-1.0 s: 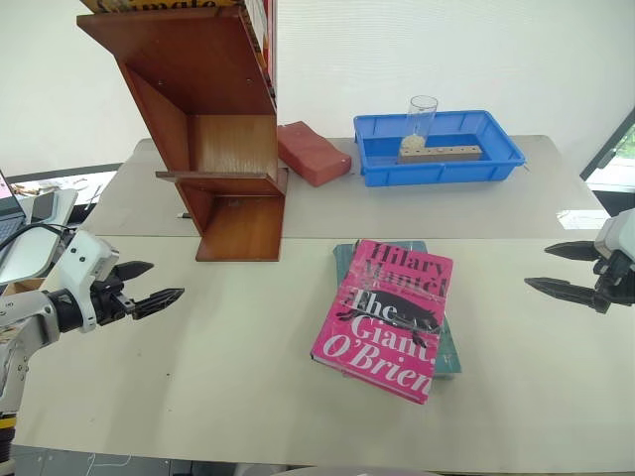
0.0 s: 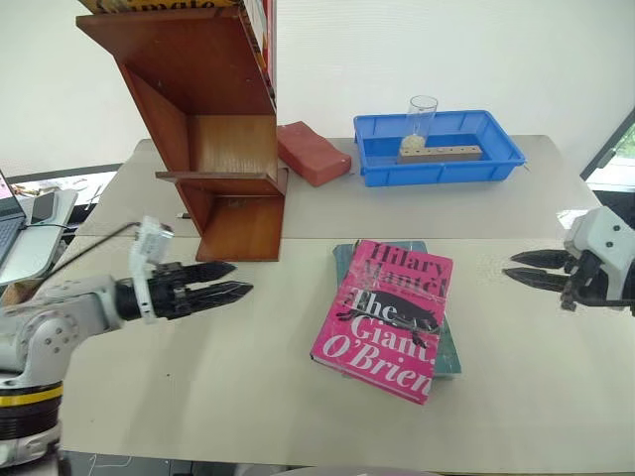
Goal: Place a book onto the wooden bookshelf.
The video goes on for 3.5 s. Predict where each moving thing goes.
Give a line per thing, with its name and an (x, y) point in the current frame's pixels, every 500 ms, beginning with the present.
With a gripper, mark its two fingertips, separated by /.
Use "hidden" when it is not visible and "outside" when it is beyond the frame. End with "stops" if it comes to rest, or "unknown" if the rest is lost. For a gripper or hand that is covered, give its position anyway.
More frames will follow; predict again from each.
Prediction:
pink book: (385, 318) (385, 318) (359, 317) (348, 308) (354, 164) (328, 106) (254, 152) (238, 159)
left gripper: (253, 287)/(236, 268) (322, 297)/(312, 294) (344, 294)/(334, 298) (327, 285)/(321, 289) (328, 166)/(318, 168) (304, 98)/(305, 123) (247, 143)/(245, 163) (216, 141)/(222, 193)
right gripper: (502, 271)/(510, 258) (460, 310)/(463, 308) (415, 311)/(417, 309) (405, 302)/(407, 299) (456, 263)/(458, 260) (443, 215)/(445, 212) (425, 199)/(427, 196) (422, 196)/(424, 193)

